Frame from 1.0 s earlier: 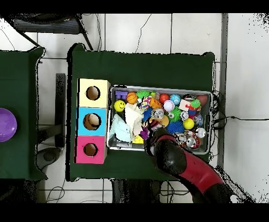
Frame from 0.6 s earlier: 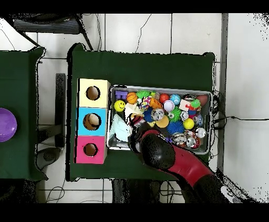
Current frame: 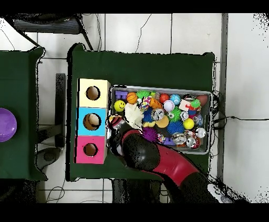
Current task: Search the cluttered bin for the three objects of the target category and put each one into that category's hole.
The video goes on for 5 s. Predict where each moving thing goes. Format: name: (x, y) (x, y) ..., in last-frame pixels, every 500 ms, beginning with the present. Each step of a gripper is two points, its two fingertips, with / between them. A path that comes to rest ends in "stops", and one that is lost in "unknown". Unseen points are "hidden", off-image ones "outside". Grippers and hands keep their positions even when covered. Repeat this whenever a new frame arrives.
tan plush animal toy: (115, 121) (94, 125) (79, 141) (70, 151) (68, 158) (68, 159) (72, 155) (76, 149) (82, 145) (85, 149) (87, 151)
robot gripper: (111, 124)/(118, 118) (91, 128)/(97, 122) (76, 144)/(80, 138) (69, 154)/(72, 148) (68, 161)/(71, 155) (70, 163)/(72, 157) (74, 159)/(75, 153) (78, 152)/(80, 147) (83, 149)/(84, 143) (86, 153)/(87, 147) (88, 155)/(89, 149)

